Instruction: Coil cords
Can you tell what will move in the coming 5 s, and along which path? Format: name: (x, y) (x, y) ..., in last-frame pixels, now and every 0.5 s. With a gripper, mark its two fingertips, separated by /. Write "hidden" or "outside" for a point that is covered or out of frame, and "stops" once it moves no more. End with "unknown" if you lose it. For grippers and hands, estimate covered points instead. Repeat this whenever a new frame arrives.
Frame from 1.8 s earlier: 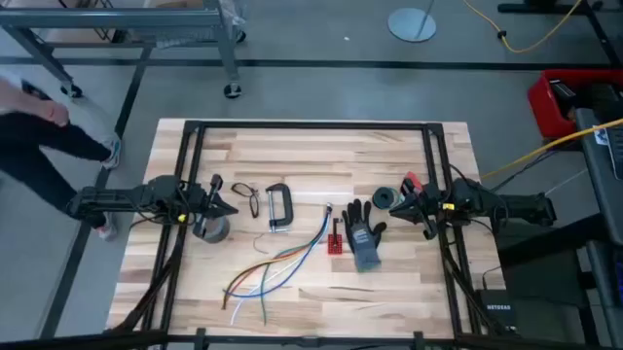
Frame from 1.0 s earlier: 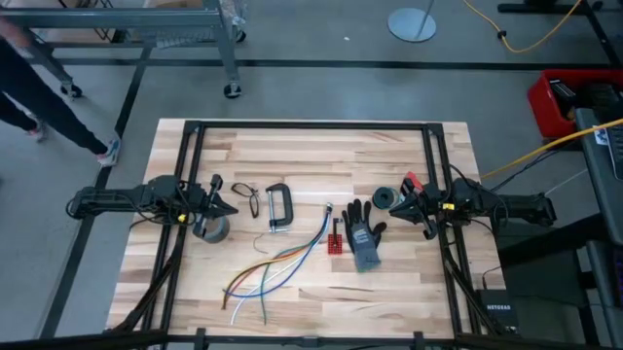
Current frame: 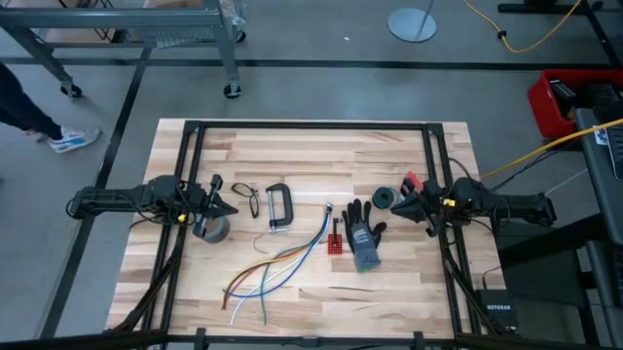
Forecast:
robot's left gripper: (238, 213)/(238, 213) (234, 207)/(234, 207) (230, 191)/(230, 192) (236, 177)/(235, 182) stops
robot's right gripper: (391, 212)/(390, 210) (396, 183)/(395, 182) (394, 182)/(393, 179) (389, 184)/(388, 178) (385, 192)/(387, 184) (381, 189)/(386, 180) (382, 190)/(389, 182) (384, 189)/(391, 182) (384, 189)/(390, 183) (384, 202)/(390, 196) (383, 201)/(388, 195)

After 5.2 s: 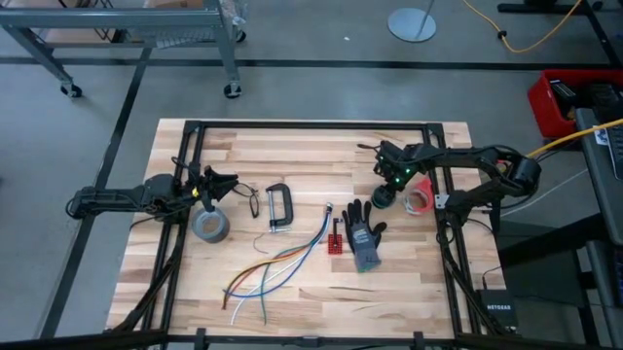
black spool of green wire: (384, 196) (378, 195) (372, 193) (357, 181) (331, 154) (322, 166) (312, 179) (309, 184) (309, 183) (306, 179) (302, 176)
robot's left gripper: (238, 178)/(238, 182) (238, 177)/(238, 182) (238, 177)/(238, 182) (238, 177)/(238, 182) (239, 177)/(239, 181) (245, 171)/(245, 177) (269, 173)/(271, 181) (298, 183)/(300, 191) (297, 194)/(299, 202) (295, 190)/(298, 198) (298, 184)/(301, 192)
robot's right gripper: (381, 198)/(387, 192) (373, 193)/(379, 187) (371, 192)/(373, 190) (360, 186)/(362, 185) (332, 152)/(332, 151) (319, 167)/(319, 164) (312, 180)/(312, 176) (311, 181)/(311, 178) (311, 179)/(311, 175) (307, 179)/(307, 175) (304, 173)/(304, 169)

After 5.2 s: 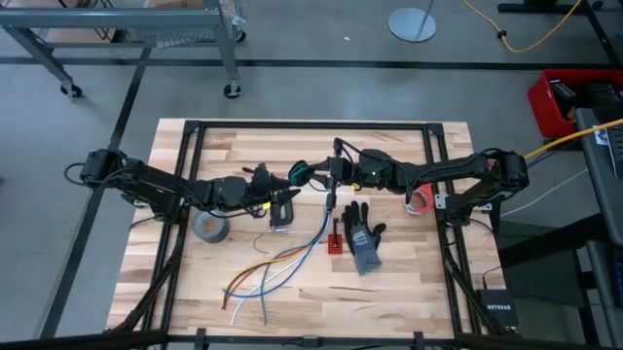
black spool of green wire: (300, 174) (300, 172) (299, 164) (298, 158) (300, 162) (302, 166) (303, 168) (302, 165) (299, 150) (298, 136) (300, 125)
robot's left gripper: (298, 183)/(300, 190) (299, 186)/(300, 186) (299, 190)/(299, 190) (294, 198)/(294, 198) (295, 196)/(296, 199) (297, 181)/(301, 189) (298, 177)/(301, 183) (300, 182)/(300, 182) (298, 189)/(298, 189) (296, 190)/(297, 190) (290, 192)/(294, 198)
robot's right gripper: (303, 172)/(304, 168) (303, 172)/(304, 168) (303, 165)/(304, 162) (302, 155)/(303, 151) (303, 162)/(304, 158) (306, 166)/(307, 163) (305, 168)/(307, 165) (305, 163)/(307, 159) (305, 144)/(306, 141) (304, 130)/(306, 126) (307, 119)/(309, 115)

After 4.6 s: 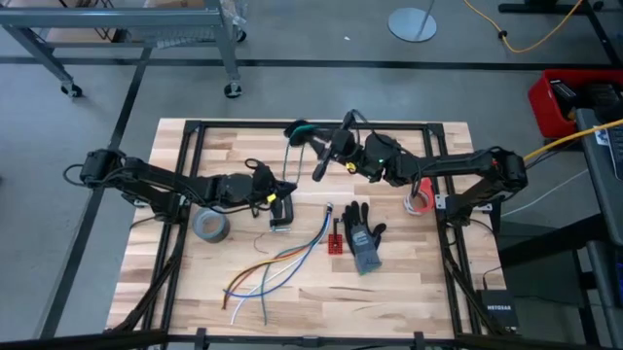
black spool of green wire: (298, 133) (301, 123) (305, 146) (303, 155) (301, 164) (300, 171) stops
robot's left gripper: (296, 191)/(297, 192) (291, 191)/(294, 197) (293, 176)/(296, 182) (287, 167)/(289, 174) (288, 173)/(290, 181) (289, 170)/(290, 173) (289, 168)/(290, 169) (292, 171)/(293, 176) (292, 172)/(293, 172) (292, 171)/(293, 172) (291, 167)/(292, 171)
robot's right gripper: (304, 127)/(306, 124) (305, 124)/(308, 120) (307, 146)/(309, 142) (303, 168)/(304, 164) (302, 170)/(303, 166) (302, 171)/(302, 167) (302, 173)/(302, 169) stops

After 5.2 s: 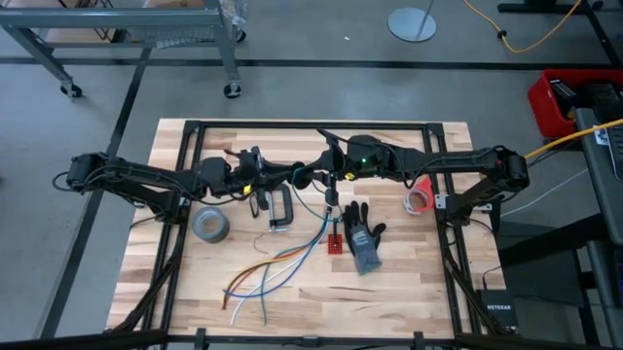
black spool of green wire: (301, 176) (300, 175) (300, 173) (300, 170) (298, 167) (295, 161) (294, 164) (294, 167) (293, 159) (292, 168) (292, 171)
robot's left gripper: (292, 167)/(292, 171) (292, 168)/(292, 171) (292, 169)/(292, 171) (292, 169)/(292, 170) (291, 163)/(291, 163) (285, 148)/(285, 148) (285, 152)/(285, 152) (287, 163)/(287, 163) (285, 155)/(285, 155) (285, 162)/(285, 162) (287, 169)/(287, 169)
robot's right gripper: (302, 175)/(302, 172) (302, 174)/(302, 170) (301, 169)/(302, 165) (301, 169)/(301, 165) (299, 171)/(300, 163) (304, 181)/(307, 167) (307, 176)/(312, 162) (309, 166)/(316, 153) (307, 177)/(311, 164) stops

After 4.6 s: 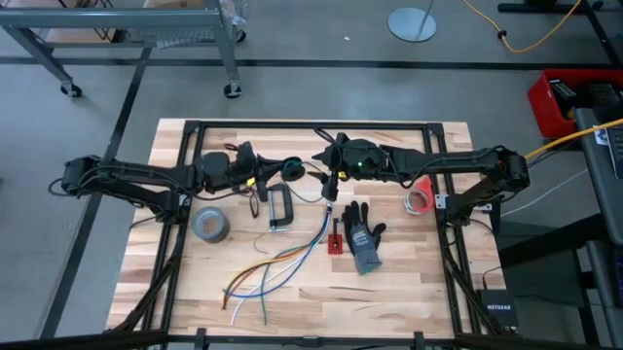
black spool of green wire: (292, 169) (292, 172) (293, 175) (292, 171) (291, 159) (286, 163) (278, 180) (274, 169) (271, 162) (271, 175) (272, 189)
robot's left gripper: (286, 164)/(286, 164) (287, 169)/(287, 169) (287, 169)/(287, 169) (286, 170)/(286, 170) (283, 152)/(283, 152) (278, 149)/(278, 149) (272, 173)/(272, 173) (270, 176)/(270, 176) (262, 149)/(262, 149) (264, 139)/(264, 139) (272, 175)/(272, 175)
robot's right gripper: (309, 172)/(313, 158) (306, 179)/(309, 165) (307, 172)/(308, 171) (301, 160)/(301, 159) (295, 182)/(295, 182) (310, 180)/(311, 180) (323, 151)/(323, 151) (304, 147)/(304, 146) (299, 177)/(299, 177) (316, 176)/(317, 176) (337, 154)/(337, 153)

